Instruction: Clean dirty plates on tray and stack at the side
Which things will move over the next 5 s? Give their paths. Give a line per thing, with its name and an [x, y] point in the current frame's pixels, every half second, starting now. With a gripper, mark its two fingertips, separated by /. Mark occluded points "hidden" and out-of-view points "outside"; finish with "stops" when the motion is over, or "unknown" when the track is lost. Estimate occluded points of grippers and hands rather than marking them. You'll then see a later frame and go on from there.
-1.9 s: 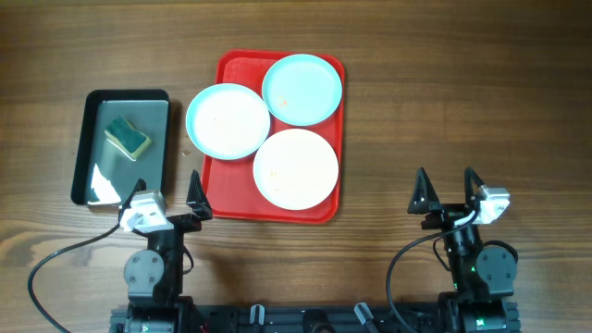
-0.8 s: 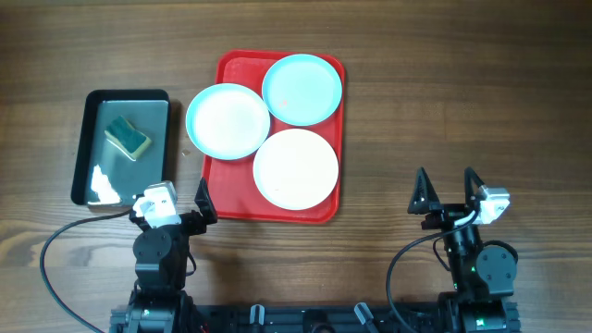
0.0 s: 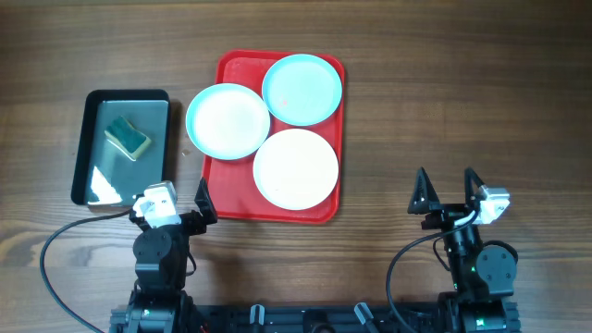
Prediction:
robot's left gripper: [157, 188]/[202, 180] [177, 181]/[218, 177] [157, 163]/[201, 154] [108, 116]/[160, 91] [100, 126]/[147, 95] [81, 158]/[109, 124] [99, 138]/[115, 120] [113, 147]/[125, 134] [119, 148]/[131, 135] [122, 144]/[134, 130] [125, 142]/[134, 133]

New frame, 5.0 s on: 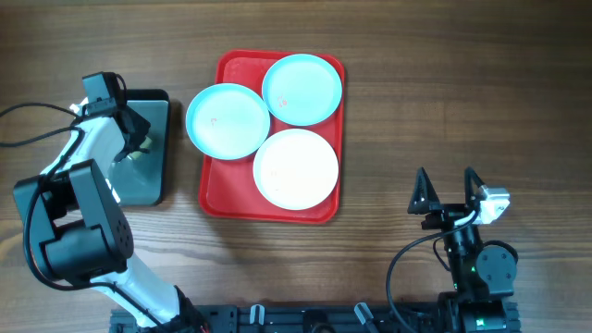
green and yellow sponge: [130, 142] [131, 143] [129, 136] [125, 133] [148, 130] hidden [220, 135] hidden hidden hidden hidden
light blue plate: [228, 121] [228, 121] [228, 121] [228, 121] [228, 121] [228, 121] [228, 121] [227, 119] [216, 116] [227, 117] [227, 119]
robot's left gripper: [125, 142]/[134, 133] [129, 140]/[132, 137] [127, 137]/[127, 137] [114, 129]/[114, 129] [139, 127]/[139, 127] [191, 111]/[191, 111] [219, 127]/[219, 127] [220, 130]/[220, 130] [209, 126]/[209, 126] [233, 129]/[233, 129] [216, 84]/[216, 84]
robot's right gripper: [421, 169]/[466, 169] [421, 169]/[466, 169] [421, 169]/[466, 169] [421, 169]/[466, 169] [421, 169]/[466, 169] [421, 169]/[466, 169] [422, 168]/[465, 170] [426, 167]/[461, 171] [426, 167]/[461, 171] [420, 168]/[440, 173] [397, 165]/[427, 155]

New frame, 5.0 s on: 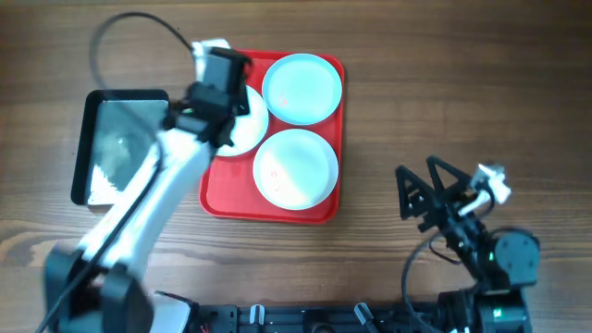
green and yellow sponge: hidden [177, 82] [190, 92] [201, 103] [206, 108] [209, 109] [210, 109] [210, 113] [209, 119] [220, 123] [221, 114]
light blue plate: [227, 119] [227, 117] [227, 117] [227, 117] [227, 117] [227, 117] [227, 117] [224, 122] [220, 130] [227, 118] [226, 112]
robot's left gripper: [216, 84]/[216, 84] [174, 80]/[174, 80] [188, 93]/[188, 93] [202, 106]/[202, 106] [210, 109]/[210, 109] [210, 108]/[210, 108] [210, 108]/[210, 108] [210, 109]/[210, 109] [215, 119]/[215, 119] [218, 125]/[218, 125] [218, 110]/[219, 110]
robot's right gripper: [397, 165]/[427, 155] [298, 122]/[334, 107] [256, 123]/[287, 111] [257, 116]/[267, 114] [253, 120]/[266, 118] [259, 121]/[271, 120] [258, 122]/[270, 121] [260, 123]/[265, 122] [262, 121]/[262, 121] [266, 116]/[267, 116] [265, 114]/[265, 114]

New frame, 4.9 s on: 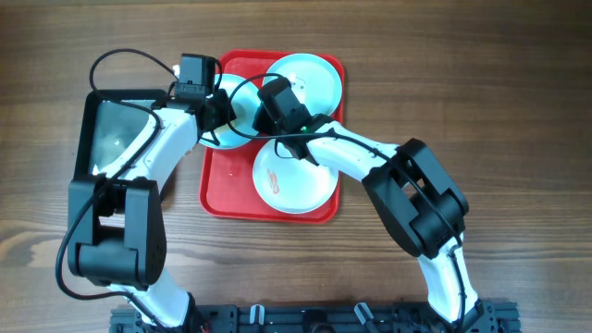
green and yellow sponge: [220, 114] [224, 114] [220, 113] [215, 115] [225, 115] [222, 118] [220, 122] [229, 107] [231, 109] [221, 116] [214, 123]
light blue plate: [226, 112] [226, 110] [225, 110] [224, 111] [225, 111] [223, 116] [222, 121] [223, 114] [223, 115] [221, 119] [220, 124]
robot's left gripper: [218, 111]/[218, 111] [222, 114]/[222, 114] [213, 113]/[213, 113] [202, 111]/[202, 111] [225, 113]/[226, 113] [221, 108]/[221, 108] [216, 122]/[216, 122] [228, 104]/[228, 104] [227, 110]/[227, 110] [211, 113]/[212, 113] [203, 126]/[203, 126]

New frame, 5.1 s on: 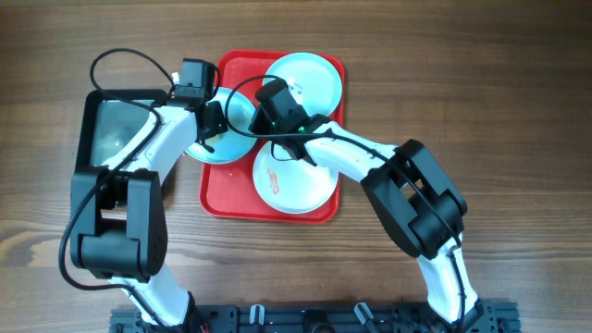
green and yellow sponge: [214, 124] [220, 117] [216, 122] hidden hidden hidden [108, 125] [111, 127] stops
light blue plate: [219, 126] [219, 117] [219, 117] [219, 117] [221, 113] [222, 111] [222, 111] [223, 113] [230, 112] [244, 109] [251, 107]
robot's left gripper: [206, 126]/[206, 126] [219, 116]/[220, 116] [205, 124]/[205, 124] [191, 122]/[191, 122] [192, 114]/[192, 114] [159, 94]/[159, 94] [106, 120]/[106, 120] [106, 124]/[107, 123] stops
robot's right gripper: [261, 120]/[261, 120] [261, 120]/[262, 120] [261, 120]/[261, 120] [261, 120]/[261, 120] [262, 120]/[263, 120] [264, 120]/[264, 120] [263, 120]/[263, 121] [265, 116]/[265, 116] [265, 117]/[265, 117] [280, 86]/[280, 86] [291, 63]/[292, 63]

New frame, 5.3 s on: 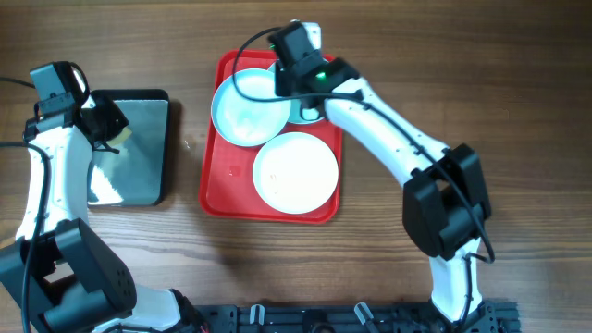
green and yellow sponge: [117, 128] [117, 126] [118, 125] [118, 124] [124, 132] [130, 144] stops
light blue plate: [251, 107] [253, 99] [255, 91] [257, 83] [258, 76] [256, 80] [246, 80] [245, 80] [250, 83] [255, 88] [251, 90]
robot's left gripper: [111, 123]/[111, 123] [112, 123]/[112, 123] [112, 123]/[112, 123] [116, 122]/[116, 122] [125, 128]/[125, 128] [107, 134]/[150, 130] [94, 102]/[142, 99] [74, 80]/[136, 85] [85, 79]/[150, 95] [90, 81]/[157, 101] [95, 79]/[161, 102]
robot's right gripper: [292, 74]/[300, 74] [281, 99]/[294, 100] [283, 100]/[283, 100] [299, 77]/[299, 77] [285, 74]/[285, 74] [296, 67]/[296, 67] [277, 67]/[278, 67] [276, 67]/[276, 67] [261, 69]/[262, 68] [261, 69]/[261, 68] [253, 74]/[253, 74]

